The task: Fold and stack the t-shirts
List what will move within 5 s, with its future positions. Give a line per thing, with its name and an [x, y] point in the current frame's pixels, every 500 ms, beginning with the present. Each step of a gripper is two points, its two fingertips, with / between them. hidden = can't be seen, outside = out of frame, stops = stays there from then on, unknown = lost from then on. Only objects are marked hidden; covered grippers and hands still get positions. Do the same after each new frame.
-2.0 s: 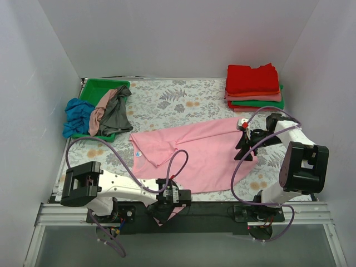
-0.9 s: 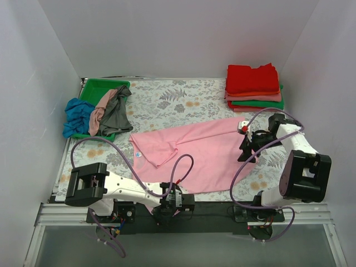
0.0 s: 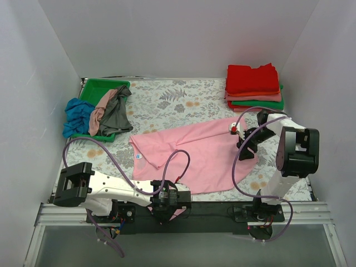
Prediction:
pink t-shirt: [192, 160] [192, 160] [192, 159] [192, 159] [192, 159] [192, 159] [193, 158] [195, 154] [196, 151] stops
robot's left gripper: [166, 221]/[166, 221] [168, 214]/[168, 214] [169, 198]/[169, 198] [168, 203]/[168, 203] [169, 203]/[169, 203] [168, 203]/[168, 203] [166, 195]/[166, 195] [165, 171]/[165, 171] [162, 156]/[162, 156] [158, 146]/[158, 146] [155, 143]/[155, 143]
robot's right gripper: [239, 160]/[239, 151] [240, 156]/[240, 156] [243, 156]/[244, 151] [237, 161]/[237, 152] [238, 159]/[238, 157] [239, 153]/[239, 153] [245, 153]/[245, 153] [247, 151]/[247, 151] [249, 148]/[249, 148] [250, 143]/[250, 143] [251, 141]/[251, 141]

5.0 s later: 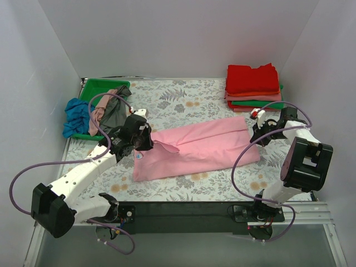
robot's left gripper: [155, 143]/[155, 143] [153, 142]/[153, 142] [151, 143]/[151, 143] [152, 144]/[152, 144] [153, 146]/[153, 146] [149, 144]/[152, 141] [140, 130]/[148, 120] [140, 145]/[145, 135] [131, 141]/[135, 131] stops
robot's right gripper: [251, 141]/[251, 141] [251, 138]/[251, 138] [251, 138]/[251, 138] [249, 139]/[251, 138] [250, 135]/[254, 131] [248, 136]/[253, 132] [231, 146]/[233, 139] [189, 152]/[187, 145] [152, 136]/[154, 124] [154, 135]/[157, 127] [157, 129]/[157, 129]

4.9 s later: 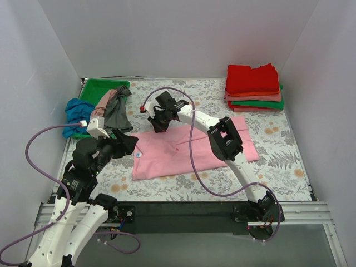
pink t-shirt: [195, 148] [202, 135] [209, 130] [209, 130] [209, 130] [209, 130] [209, 130] [207, 129] [195, 123] stops
robot's left gripper: [131, 141]/[135, 132] [133, 140]/[137, 131] [151, 141]/[154, 128] [158, 130]/[158, 122] [159, 123]/[159, 115] [159, 123]/[159, 115] [159, 122]/[159, 115] [156, 116]/[156, 116] [144, 107]/[146, 102] [130, 103]/[134, 86] [135, 127]/[137, 110]
robot's right gripper: [155, 131]/[155, 131] [184, 100]/[184, 99] [184, 102]/[195, 88] [225, 143]/[233, 126] [230, 151]/[239, 135] [233, 153]/[242, 138] [233, 153]/[243, 137] [234, 153]/[244, 137] [233, 155]/[242, 139] [218, 173]/[220, 156] [217, 167]/[219, 157]

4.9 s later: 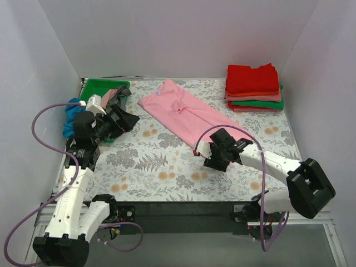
pink t-shirt: [195, 123] [195, 123] [193, 130] [192, 135] stops
robot's left gripper: [132, 126]/[134, 110] [140, 126]/[141, 110] [148, 122]/[149, 106] [174, 155]/[182, 146] [190, 192]/[203, 194] [195, 191]/[206, 195] [198, 186]/[204, 188] [202, 182]/[209, 185] stops
robot's right gripper: [217, 168]/[219, 156] [216, 167]/[216, 167] [191, 179]/[189, 167] [226, 157]/[230, 139] [233, 162]/[238, 147] stops

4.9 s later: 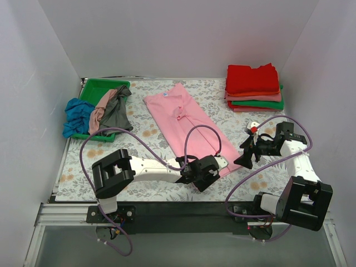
pink t-shirt: [192, 135] [192, 135] [192, 136] [190, 137] [188, 138] [186, 138] [183, 132] [181, 124] [179, 117] [178, 115] [177, 112]
robot's left gripper: [202, 184]/[209, 186] [202, 184]/[207, 186] [206, 185]/[206, 185] [196, 187]/[196, 187] [192, 189]/[192, 189] [188, 190]/[188, 190] [184, 176]/[184, 176] [176, 139]/[176, 139] [167, 128]/[167, 128] [167, 124]/[167, 124] [166, 120]/[166, 120]
robot's right gripper: [234, 161]/[240, 147] [234, 161]/[240, 147] [234, 161]/[240, 147] [235, 168]/[238, 151] [233, 180]/[229, 165] [226, 177]/[226, 176] [221, 162]/[221, 162] [203, 120]/[203, 120] [194, 108]/[194, 108] [193, 105]/[193, 105] [190, 101]/[190, 101]

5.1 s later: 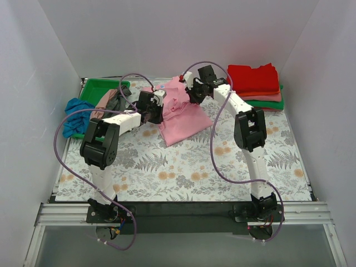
robot's left gripper: [165, 120]/[165, 120] [163, 117]/[163, 117] [161, 116]/[161, 116] [160, 114]/[160, 114] [147, 102]/[155, 96] [154, 133]/[160, 125] [157, 145]/[162, 136] [158, 144]/[163, 135] [162, 139]/[166, 132] [165, 135]/[167, 130] [169, 134]/[169, 134]
robot's right gripper: [190, 101]/[190, 101] [190, 96]/[190, 96] [188, 95]/[188, 95] [187, 96]/[188, 96] [185, 95]/[194, 89] [197, 115]/[204, 108] [202, 125]/[208, 117] [201, 119]/[207, 112] [200, 117]/[207, 112] [202, 118]/[209, 113] [205, 119]/[205, 119]

